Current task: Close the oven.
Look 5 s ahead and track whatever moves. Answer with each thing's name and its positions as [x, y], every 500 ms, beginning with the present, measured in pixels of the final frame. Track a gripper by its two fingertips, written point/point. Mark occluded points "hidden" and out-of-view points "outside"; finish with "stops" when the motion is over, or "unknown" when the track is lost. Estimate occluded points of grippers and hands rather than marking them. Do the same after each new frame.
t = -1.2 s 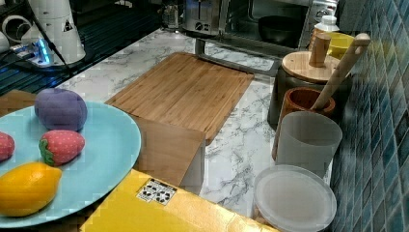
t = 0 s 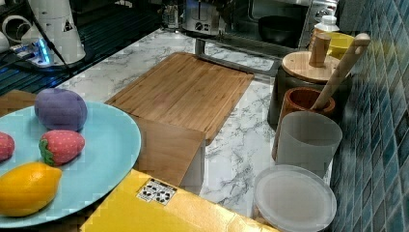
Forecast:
glass toaster oven door: [246, 53] [246, 53] [246, 53] [246, 53] [246, 53] [246, 52] [247, 51] [251, 42] [254, 36] [256, 30] [260, 24]
black robot gripper: [222, 23]/[235, 21] [215, 39]/[226, 38] [207, 55]/[217, 56] [209, 58]/[218, 60] [216, 53]/[226, 56] [217, 54]/[227, 57] [219, 56]/[228, 58] [220, 42]/[228, 44] outside outside outside

